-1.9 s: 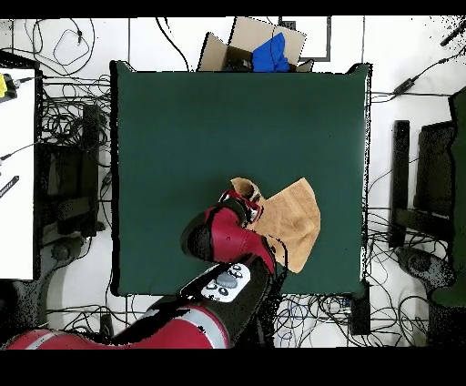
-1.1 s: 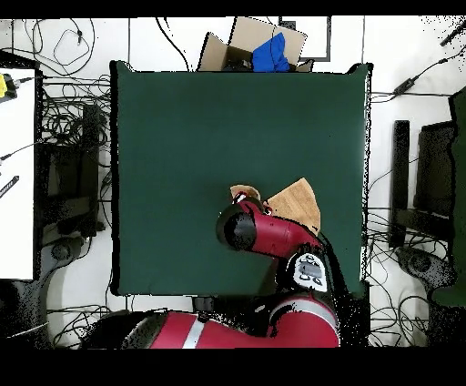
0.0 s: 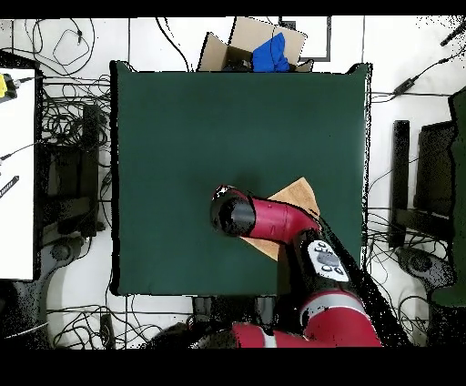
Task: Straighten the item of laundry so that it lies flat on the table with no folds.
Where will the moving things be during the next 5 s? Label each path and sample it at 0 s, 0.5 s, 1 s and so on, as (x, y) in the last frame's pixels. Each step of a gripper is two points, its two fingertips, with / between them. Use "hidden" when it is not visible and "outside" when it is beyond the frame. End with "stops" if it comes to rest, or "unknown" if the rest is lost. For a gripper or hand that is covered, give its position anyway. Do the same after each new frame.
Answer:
tan towel: (271, 222) (258, 218) (239, 212) (230, 208) stops
gripper: (234, 196)/(234, 196) (218, 192)/(218, 192) (205, 191)/(205, 191) (202, 189)/(202, 189) (190, 196)/(190, 196) (185, 200)/(185, 200) (186, 197)/(186, 197) (187, 197)/(187, 197) (182, 204)/(182, 204) (182, 207)/(182, 207) (182, 204)/(182, 204)

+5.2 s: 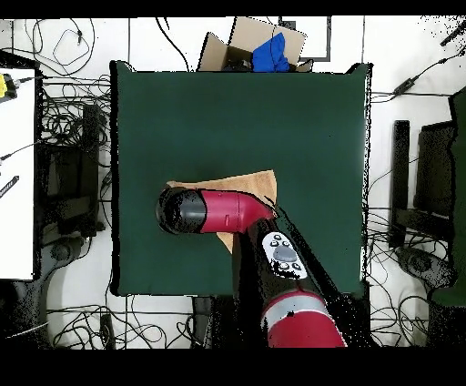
tan towel: (227, 209) (227, 209) (227, 210) (227, 210) (227, 210) (224, 209) (220, 206) (213, 203) (210, 200) stops
gripper: (184, 200)/(184, 200) (184, 201)/(184, 201) (183, 207)/(183, 207) (192, 212)/(192, 212) (192, 211)/(192, 211) (187, 205)/(187, 205) (173, 194)/(173, 194) (167, 184)/(167, 184) (166, 169)/(166, 169) (171, 171)/(171, 171) (180, 173)/(186, 176)

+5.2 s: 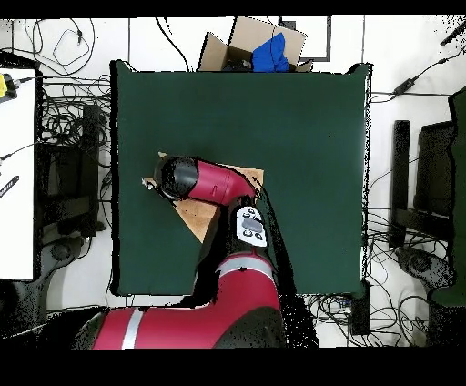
gripper: (179, 172)/(189, 178) (179, 173)/(192, 180) (178, 173)/(190, 180) (176, 174)/(188, 181) (186, 172)/(198, 179) (216, 176)/(227, 182) (231, 178)/(243, 185) (237, 172)/(249, 179) (230, 169)/(243, 176) (217, 173)/(230, 179) (216, 176)/(228, 182)

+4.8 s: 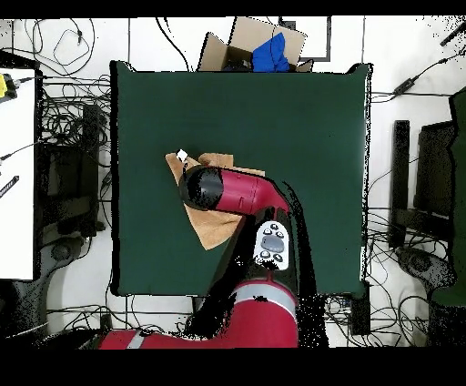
gripper: (217, 176)/(230, 183) (214, 173)/(226, 179) (211, 170)/(223, 177) (202, 162)/(215, 169) (213, 152)/(226, 160) (238, 156)/(250, 164) (243, 164)/(254, 173) (244, 159)/(255, 168) (245, 144)/(256, 153) (236, 139)/(247, 149) (230, 140)/(242, 150)

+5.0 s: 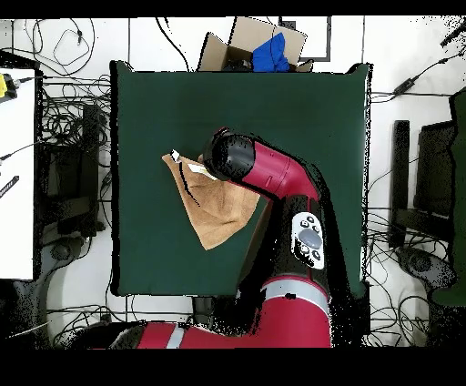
gripper: (230, 140)/(242, 150) (232, 146)/(243, 155) (236, 148)/(246, 158) (234, 151)/(244, 160) (232, 147)/(242, 156) (229, 139)/(239, 148) (228, 134)/(238, 144) (225, 130)/(236, 140) (223, 135)/(233, 145) (221, 146)/(230, 156) (221, 149)/(230, 159)

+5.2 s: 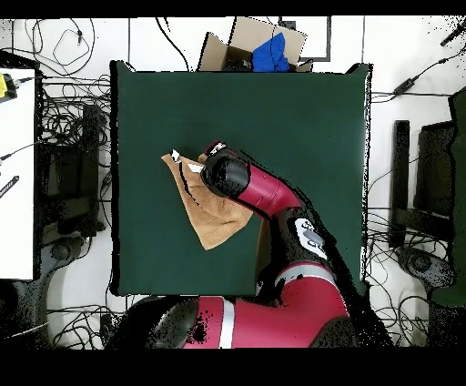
gripper: (221, 149)/(230, 158) (220, 149)/(230, 159) (209, 147)/(219, 157) (190, 144)/(200, 154) (178, 136)/(189, 147) (172, 155)/(184, 164) (171, 184)/(182, 193) (196, 186)/(204, 197) (211, 184)/(219, 196) (217, 180)/(224, 193) (218, 171)/(225, 183)

